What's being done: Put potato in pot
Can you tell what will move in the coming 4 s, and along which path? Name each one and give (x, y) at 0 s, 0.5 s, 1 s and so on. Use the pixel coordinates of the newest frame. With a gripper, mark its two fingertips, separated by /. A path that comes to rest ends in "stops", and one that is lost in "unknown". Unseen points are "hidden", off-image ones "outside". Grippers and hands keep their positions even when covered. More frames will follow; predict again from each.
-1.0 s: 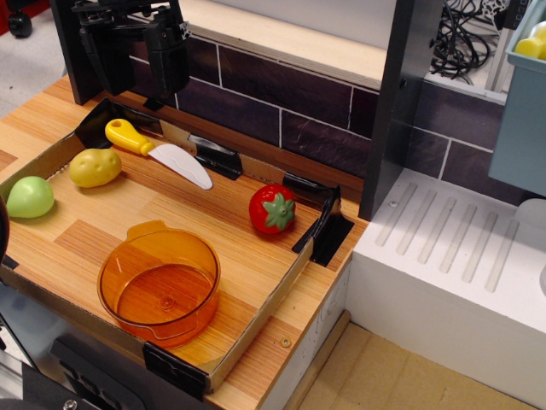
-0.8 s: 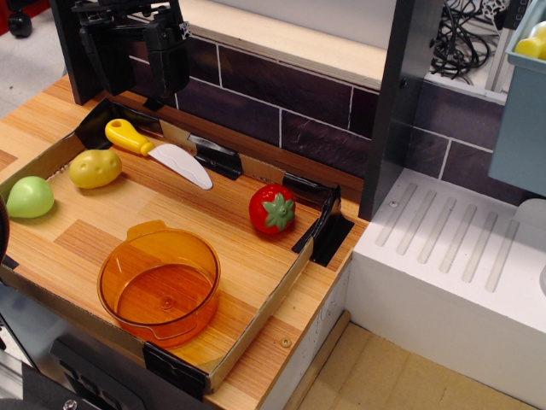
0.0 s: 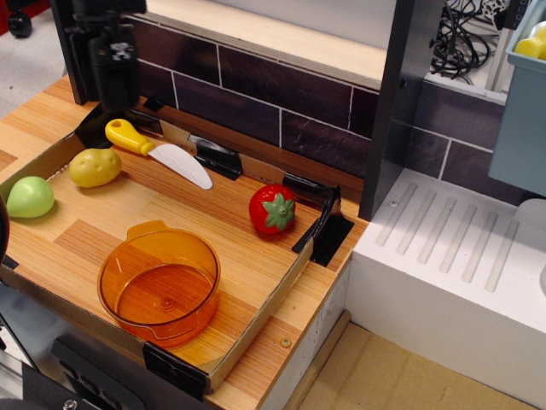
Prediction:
yellow toy potato: (96, 167) (96, 167) (96, 167) (97, 173) (98, 174) (132, 161) (146, 186) (170, 273) (155, 284)
black robot gripper: (101, 87)/(120, 108) (86, 104)/(106, 125) (84, 144)/(104, 170) (94, 162)/(115, 193) (96, 166)/(116, 191) (133, 154)/(155, 181) (151, 179)/(171, 209) (156, 215)/(173, 251) (154, 222)/(171, 261)

